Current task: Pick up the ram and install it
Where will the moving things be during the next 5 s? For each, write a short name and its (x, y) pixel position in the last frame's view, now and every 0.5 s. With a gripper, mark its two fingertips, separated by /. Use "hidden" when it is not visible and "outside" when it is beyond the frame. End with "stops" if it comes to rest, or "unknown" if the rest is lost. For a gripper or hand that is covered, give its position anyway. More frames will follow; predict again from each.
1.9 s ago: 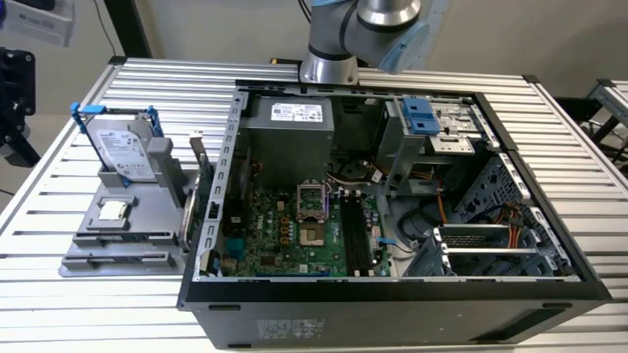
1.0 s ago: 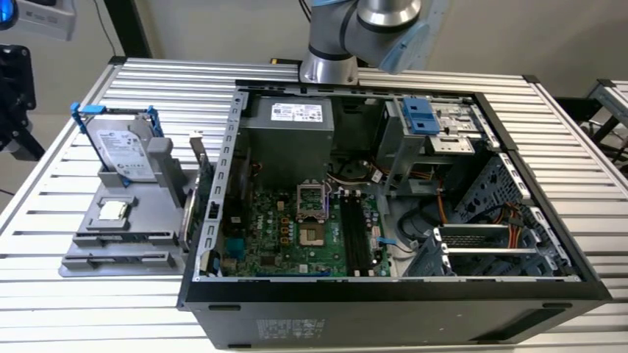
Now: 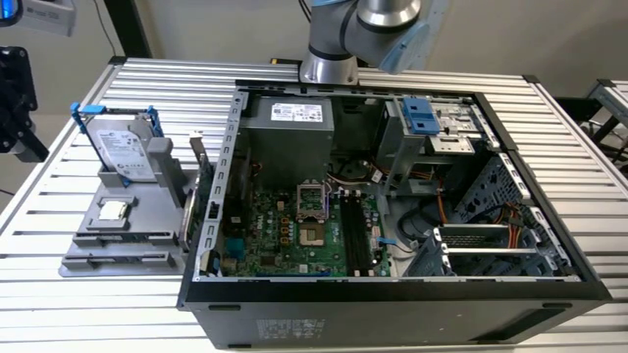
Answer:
gripper: (34, 155)/(34, 155) (34, 155)/(34, 155) (34, 155)/(34, 155) (43, 117)/(7, 182) (42, 117)/(7, 182) (42, 117)/(7, 182) (43, 117)/(8, 182) (46, 122)/(12, 186) (50, 128)/(16, 192) (54, 132)/(21, 196) (59, 138)/(27, 201)

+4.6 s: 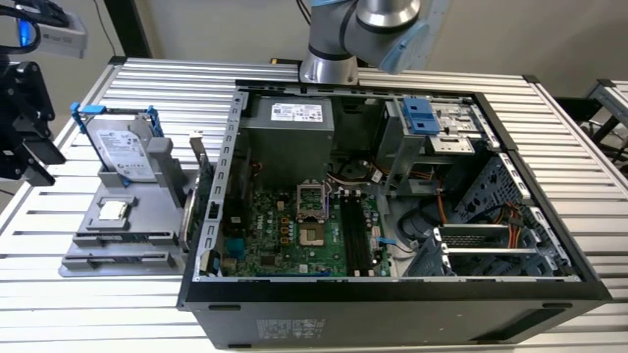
gripper: (56, 133)/(23, 197) (59, 139)/(27, 202) (62, 144)/(31, 207) (66, 150)/(36, 212) (70, 155)/(41, 217) (73, 160)/(46, 222) (77, 165)/(50, 226) (80, 170)/(54, 231) (84, 174)/(59, 235) (87, 179)/(63, 239) (89, 183)/(65, 243)

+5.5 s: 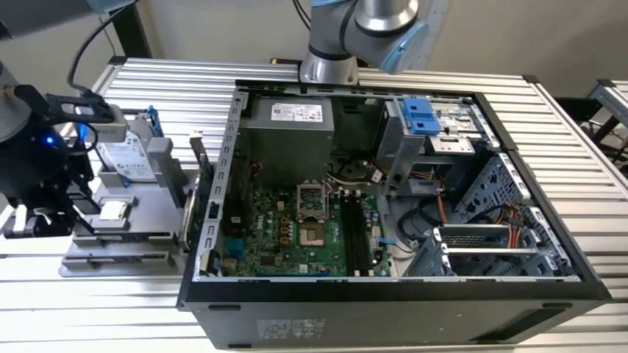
gripper: (91, 189)/(68, 248) (93, 195)/(71, 255) (94, 200)/(73, 260) (96, 204)/(74, 263) (97, 210)/(76, 269) (99, 217)/(78, 277) (102, 221)/(81, 281) (105, 224)/(85, 284) (108, 227)/(88, 285) stops

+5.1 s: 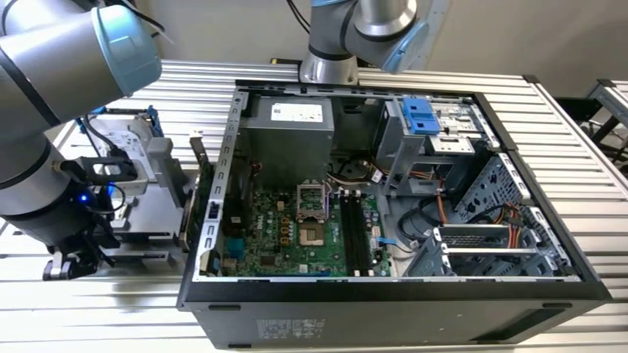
RAM stick: (118, 259) (118, 259) (118, 259) (118, 259) (118, 259) (117, 258) (115, 256) (110, 251) (107, 248) (105, 246) (102, 242)
gripper: (111, 225)/(91, 283) (110, 228)/(93, 280) (105, 256)/(105, 256) (102, 259)/(102, 259) (102, 259)/(102, 259) (102, 259)/(102, 259) (100, 256)/(100, 256) (96, 252)/(96, 252) (94, 249)/(94, 249) (92, 247)/(92, 247) (89, 243)/(89, 243)

